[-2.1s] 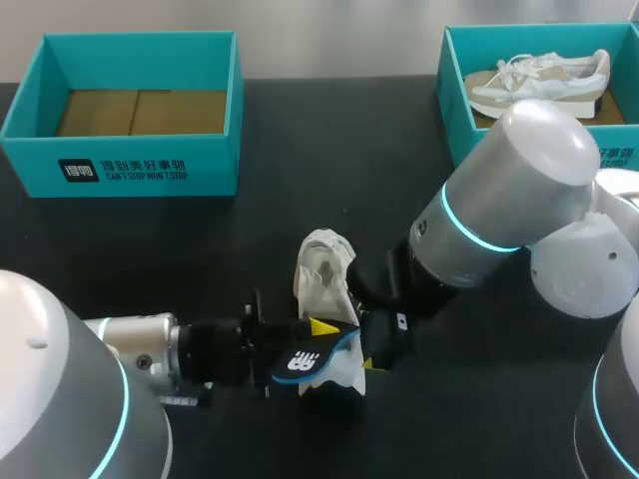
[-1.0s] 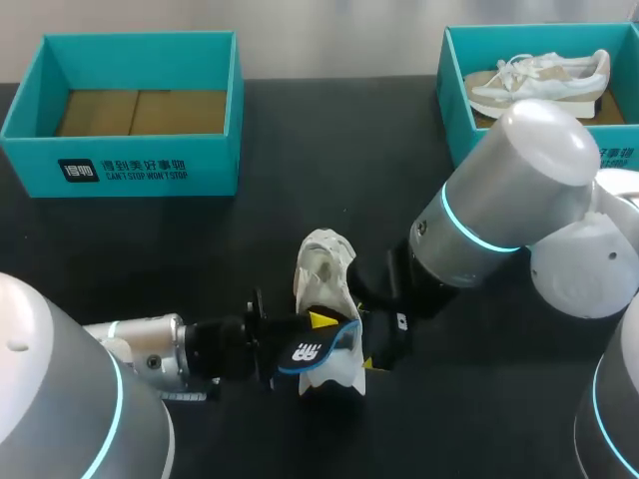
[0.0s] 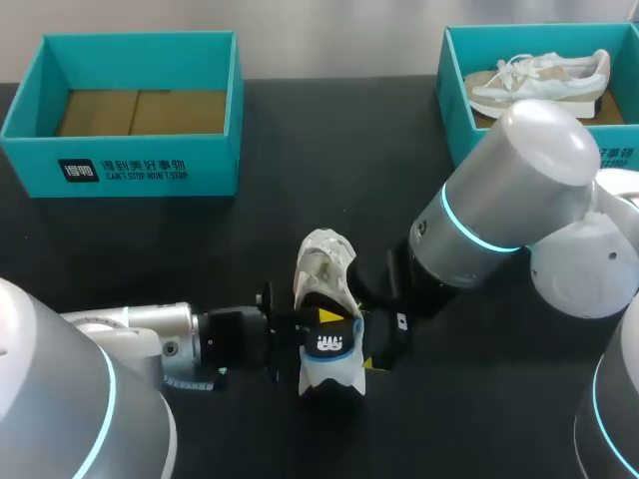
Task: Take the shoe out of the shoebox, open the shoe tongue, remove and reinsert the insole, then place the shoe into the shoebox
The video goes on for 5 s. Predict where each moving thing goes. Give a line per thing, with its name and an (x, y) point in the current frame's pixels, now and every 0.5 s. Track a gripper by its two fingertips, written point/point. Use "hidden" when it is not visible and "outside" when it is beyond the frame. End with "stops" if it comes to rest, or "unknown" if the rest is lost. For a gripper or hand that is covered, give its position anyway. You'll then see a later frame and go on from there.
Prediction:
black insole with blue edge: (326, 328) (329, 323) (329, 320) (332, 327) (330, 337) (331, 333) (330, 326) (330, 313) (331, 321) (331, 318) (330, 312)
robot's left gripper: (340, 326)/(341, 330) (344, 322)/(344, 329) (343, 314)/(345, 330) (349, 316)/(350, 331) (347, 333)/(346, 336) (346, 328)/(346, 332) (350, 326)/(350, 332) (349, 319)/(349, 333) (346, 330)/(346, 334) (342, 335)/(341, 338) (346, 325)/(346, 328)

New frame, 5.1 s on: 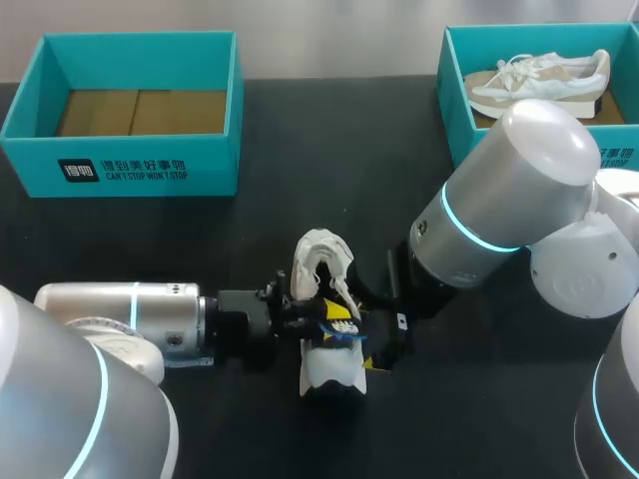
robot's left gripper: (347, 324)/(347, 328) (343, 311)/(341, 333) (343, 331)/(342, 334) (346, 325)/(346, 329) (354, 316)/(353, 327) (344, 313)/(344, 333) (347, 332)/(347, 335) (354, 324)/(353, 328) (348, 310)/(348, 333) (341, 332)/(341, 336) (352, 327)/(352, 331)

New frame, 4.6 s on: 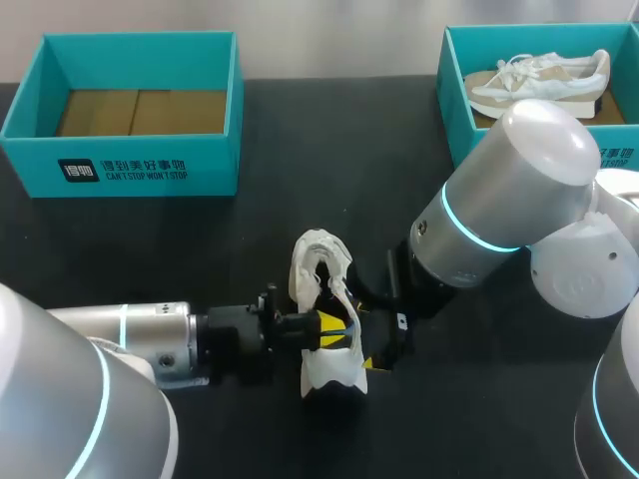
robot's left gripper: (342, 333)/(342, 336) (353, 321)/(352, 333) (343, 302)/(343, 344) (336, 300)/(335, 336) (322, 301)/(316, 343) (284, 306)/(274, 337) (254, 292)/(241, 319) (225, 269)/(204, 293) (206, 272)/(205, 273) (227, 274)/(226, 275) (264, 278)/(263, 278)
robot's right gripper: (369, 371)/(364, 319) (369, 371)/(364, 319) (369, 371)/(364, 319) (369, 371)/(364, 319) (369, 371)/(364, 319) (379, 367)/(374, 316) (438, 353)/(428, 302) (468, 354)/(455, 302) stops

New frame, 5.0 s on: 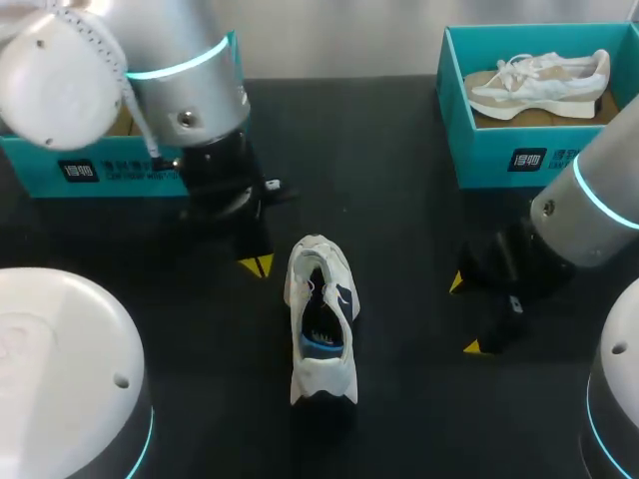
robot's left gripper: (264, 278)/(263, 278) (289, 305)/(287, 305) (308, 329)/(307, 329) (314, 351)/(313, 350) (301, 350)/(300, 350) (311, 358)/(310, 358) (307, 368)/(306, 368) (325, 365)/(324, 365) (317, 379)/(316, 380) (326, 368)/(325, 368) (320, 365)/(319, 365)
robot's right gripper: (469, 355)/(456, 302) (494, 337)/(488, 286) (509, 338)/(503, 286) stops

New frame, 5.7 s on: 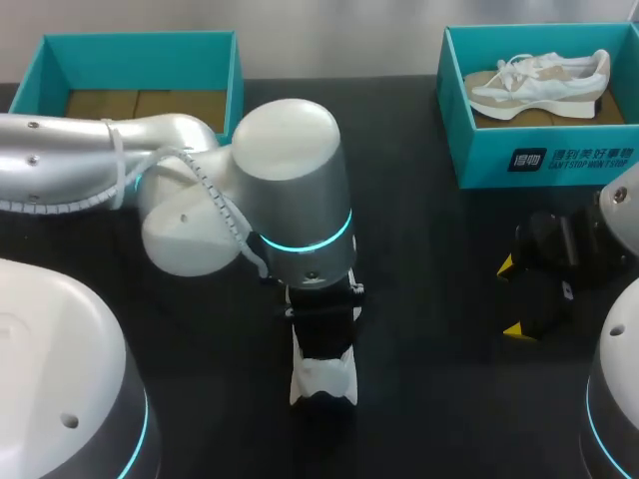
robot's left gripper: (336, 353)/(335, 354) (320, 338)/(319, 338) (317, 331)/(316, 331) (330, 325)/(305, 331) (349, 316)/(293, 329) (347, 312)/(290, 323) (348, 312)/(290, 319) (357, 305)/(299, 311) (353, 294)/(294, 301) (337, 259)/(279, 268) (335, 233)/(283, 239)

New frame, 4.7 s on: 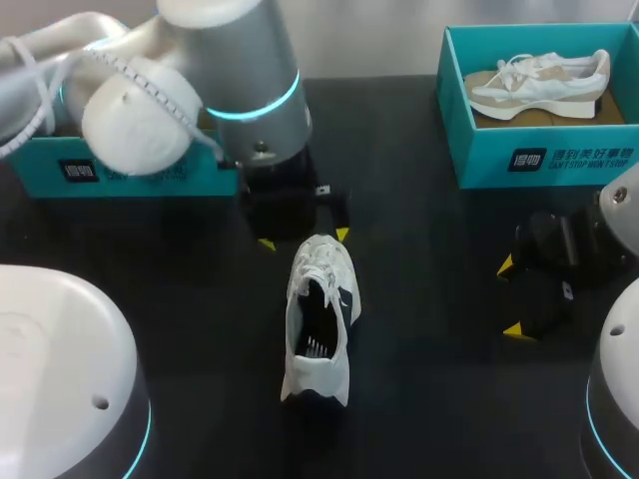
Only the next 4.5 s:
robot's left gripper: (335, 243)/(278, 251) (334, 227)/(289, 233) (325, 245)/(304, 247) (319, 274)/(308, 275) (319, 296)/(310, 297) (314, 321)/(305, 322) (323, 301)/(304, 305) (319, 291)/(263, 318) (306, 314)/(253, 349) (291, 316)/(258, 365)

